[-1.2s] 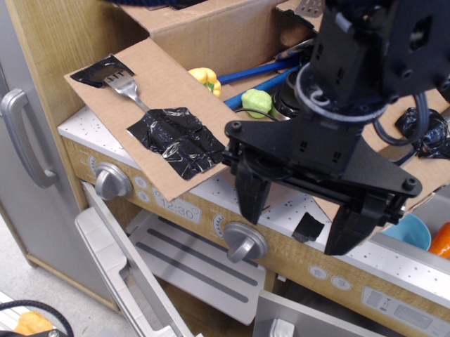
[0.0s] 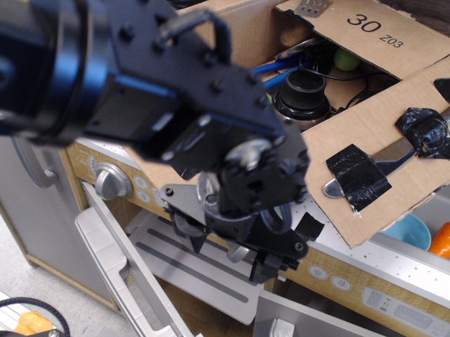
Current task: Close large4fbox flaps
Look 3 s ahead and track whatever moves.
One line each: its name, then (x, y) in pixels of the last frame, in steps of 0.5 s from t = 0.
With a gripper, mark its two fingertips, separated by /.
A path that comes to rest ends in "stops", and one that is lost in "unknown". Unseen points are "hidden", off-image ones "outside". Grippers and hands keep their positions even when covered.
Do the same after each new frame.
cardboard flap with taped fork: (156, 116) (156, 113) (156, 110) (178, 89) (214, 56) (245, 61) (255, 74)
black robot gripper: (197, 251)/(255, 282) (194, 245)/(246, 271) (191, 238)/(237, 261) (198, 170)/(239, 202) (211, 62)/(247, 112) (237, 53)/(272, 98) (257, 77)/(292, 115)

